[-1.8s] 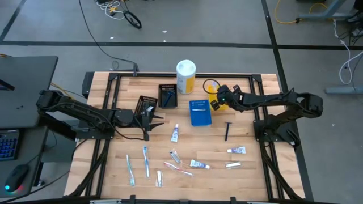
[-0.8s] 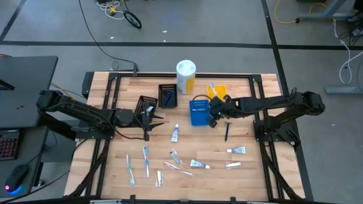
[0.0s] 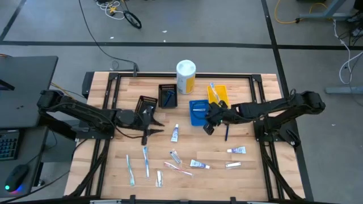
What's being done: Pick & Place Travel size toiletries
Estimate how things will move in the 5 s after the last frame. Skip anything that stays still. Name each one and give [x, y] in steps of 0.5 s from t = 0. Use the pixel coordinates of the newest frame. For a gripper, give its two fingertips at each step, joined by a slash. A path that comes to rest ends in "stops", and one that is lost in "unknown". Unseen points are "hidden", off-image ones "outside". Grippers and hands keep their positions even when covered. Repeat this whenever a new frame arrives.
small white and blue toothpaste tube: [175, 134] [175, 134] [175, 134] [175, 133] [167, 127] [153, 116] [147, 113] hidden hidden hidden hidden
robot's left gripper: [165, 126]/[164, 130] [174, 124]/[176, 130] [176, 125]/[180, 131] [171, 126]/[174, 130] [169, 124]/[170, 126] [145, 108]/[148, 110] [141, 107]/[145, 108] [145, 104]/[150, 107] [147, 103]/[152, 106] [154, 100]/[158, 105] [162, 99]/[165, 104]
robot's right gripper: [203, 118]/[205, 116] [198, 113]/[198, 110] [197, 111]/[198, 108] [195, 109]/[196, 106] [195, 109]/[196, 106] [195, 108]/[196, 106] [195, 108]/[196, 106] [196, 109]/[197, 107] [216, 114]/[218, 113] [230, 131]/[232, 131] [227, 133]/[229, 133]

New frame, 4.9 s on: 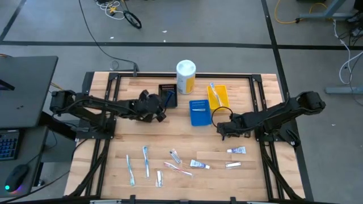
dark blue disposable razor: [226, 131] [225, 131] [223, 131] [222, 130] [222, 130] [222, 130] [222, 130] [223, 131] [224, 131] [223, 129] [217, 120]
robot's right gripper: [227, 133]/[229, 133] [223, 130]/[226, 130] [221, 128]/[224, 128] [222, 129]/[224, 129] [222, 127]/[225, 128] [223, 129]/[225, 130] [223, 128]/[225, 129] [223, 129]/[225, 130] [223, 129]/[225, 129] [223, 128]/[224, 128] [215, 116]/[216, 115]

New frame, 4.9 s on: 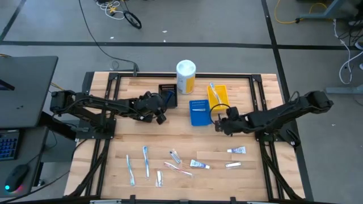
dark blue disposable razor: [221, 122] [205, 111] [190, 112] [178, 114] [176, 114] [176, 114] [175, 111] [172, 105] [170, 99] stops
robot's left gripper: [164, 103]/[167, 108] [172, 112]/[174, 117] [177, 117]/[178, 123] [177, 116]/[178, 122] [178, 112]/[179, 119] [178, 114]/[179, 117] [175, 110]/[175, 111] [166, 94]/[167, 95] [167, 95]/[168, 97] [166, 96]/[168, 97] [167, 96]/[170, 99]
robot's right gripper: [219, 120]/[220, 120] [200, 110]/[201, 109] [187, 112]/[187, 110] [175, 115]/[175, 113] [174, 116]/[175, 114] [175, 115]/[175, 113] [176, 114]/[176, 112] [179, 113]/[180, 111] stops

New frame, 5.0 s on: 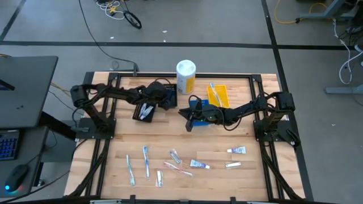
robot's left gripper: [167, 96]/[170, 99] [173, 101]/[175, 104] [176, 118]/[176, 122] [172, 141]/[171, 145] [174, 146]/[172, 153] [177, 135]/[176, 142] stops
robot's right gripper: [178, 112]/[179, 110] [180, 113]/[180, 111] [179, 116]/[180, 114] [179, 117]/[180, 115] [180, 129]/[181, 127] [181, 136]/[181, 134] [180, 129]/[181, 126] [181, 126]/[181, 123] [180, 125]/[181, 123] [180, 127]/[181, 122] [179, 134]/[180, 127]

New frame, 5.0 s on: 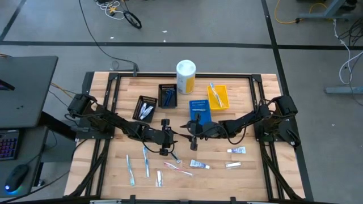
nail clipper in clear wrapper: [176, 157] [176, 157] [176, 157] [176, 157] [175, 153] [173, 142] [172, 131] [176, 131] [180, 132] stops
robot's left gripper: [178, 134]/[178, 141] [178, 134]/[178, 141] [179, 140]/[178, 147] [175, 150]/[172, 156] [173, 152]/[171, 155] [172, 145]/[172, 146] [167, 128]/[167, 130] [173, 131]/[172, 133] [177, 129]/[176, 131] stops

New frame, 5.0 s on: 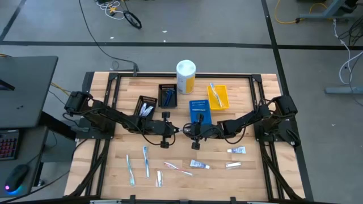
nail clipper in clear wrapper: [181, 130] [182, 130] [184, 124] [188, 119] [193, 117] [197, 116] stops
robot's left gripper: [179, 130]/[179, 131] [179, 129]/[179, 132] [179, 126]/[179, 131] [175, 114]/[177, 119] [178, 121]/[179, 127] [178, 122]/[179, 128] [178, 122]/[179, 128] [178, 122]/[179, 128] [178, 122]/[179, 128] [180, 122]/[181, 128] [169, 139]/[169, 145]
robot's right gripper: [183, 132]/[184, 128] [183, 131]/[184, 128] [184, 129]/[184, 127] [193, 115]/[195, 113] [197, 115]/[199, 114] [196, 116]/[199, 113] [186, 113]/[189, 110] [181, 117]/[184, 113] [186, 120]/[188, 116] [182, 122]/[184, 117] [182, 122]/[184, 117]

